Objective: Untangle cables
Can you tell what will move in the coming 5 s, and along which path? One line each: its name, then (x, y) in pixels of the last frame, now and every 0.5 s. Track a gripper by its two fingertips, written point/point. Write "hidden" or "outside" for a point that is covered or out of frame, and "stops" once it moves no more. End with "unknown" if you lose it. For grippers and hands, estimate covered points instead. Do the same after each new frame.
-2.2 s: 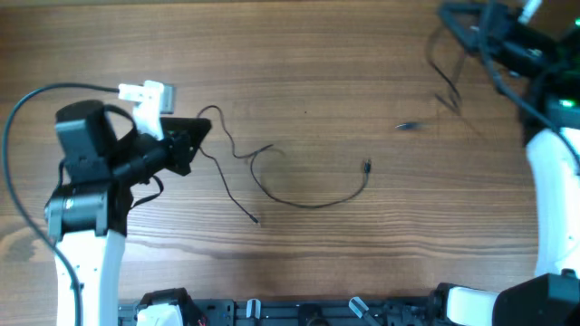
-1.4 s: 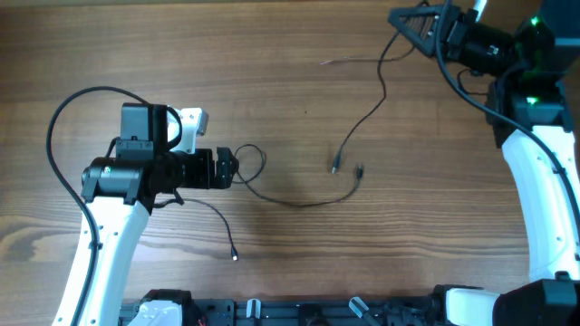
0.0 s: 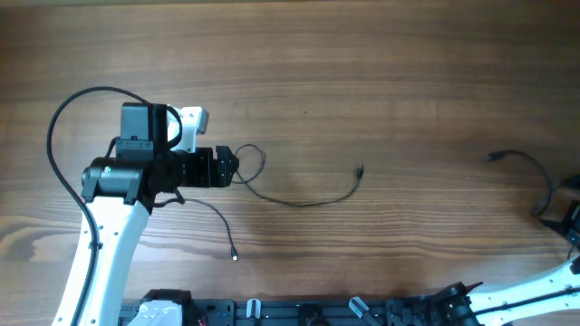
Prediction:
short black cable: (539, 184) (542, 188) (537, 201) (537, 201) (557, 170) (577, 139) hidden (560, 183) hidden (560, 183) (560, 183)
long thin black cable: (251, 191) (251, 191) (251, 191) (251, 191) (251, 191) (251, 191) (251, 191) (251, 191) (248, 191) (237, 188) (237, 188)
robot's left gripper: (198, 161)/(237, 163) (198, 161)/(237, 163) (198, 161)/(237, 163) (198, 161)/(237, 163) (198, 163)/(237, 164) (197, 161)/(238, 163) (201, 160)/(241, 162) (201, 159)/(242, 161) (164, 161)/(203, 144) (129, 179)/(160, 150) (130, 179)/(161, 151)
robot's right gripper: (565, 184)/(544, 221) outside (539, 185)/(524, 230) (536, 225)/(531, 270) (574, 156)/(574, 156) outside outside outside (345, 102)/(383, 96) (260, 168)/(272, 134) (251, 171)/(257, 141)

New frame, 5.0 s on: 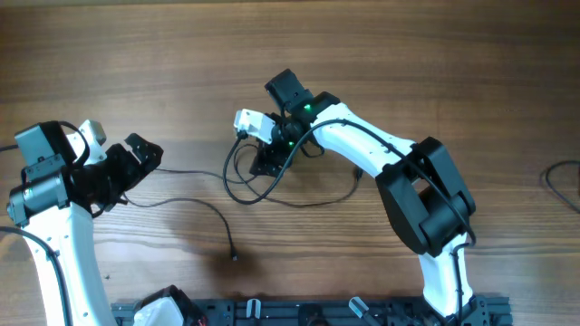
short black cable: (560, 183) hidden hidden hidden hidden (560, 183) (560, 183) (560, 183) (561, 198) (562, 212) (562, 214)
long thin black cable: (237, 188) (271, 162) (305, 135) (350, 113) (439, 113) (529, 113) (565, 113) hidden (563, 113) stops
robot's left gripper: (130, 179)/(161, 151) (130, 181)/(162, 152) (130, 181)/(162, 152) (130, 181)/(162, 152) (131, 182)/(162, 153) (134, 186)/(165, 157) (133, 186)/(165, 156) (133, 184)/(164, 156) (113, 182)/(158, 165) (134, 180)/(182, 172) (142, 176)/(192, 173)
robot's right gripper: (251, 171)/(257, 141) (252, 168)/(256, 150) (261, 127)/(261, 127) outside outside outside outside (549, 143)/(549, 143) (478, 129)/(496, 128) outside/(578, 324) (455, 247)/(542, 220)

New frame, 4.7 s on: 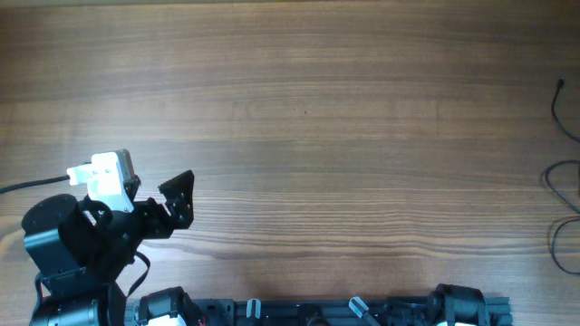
robot's left gripper: (141, 177)/(190, 173) (141, 173)/(191, 171) (140, 170)/(190, 169) (138, 167)/(189, 166) (145, 159)/(195, 163) (147, 160)/(196, 164) (153, 171)/(200, 173) (199, 144)/(242, 185) (155, 160)/(205, 168) (155, 175)/(200, 172) (154, 175)/(200, 172)
robot's right gripper: outside (427, 186)/(492, 155) (417, 168)/(454, 170) (421, 168)/(458, 173) (406, 172)/(444, 169) (411, 171)/(458, 167) (411, 174)/(463, 163) stops

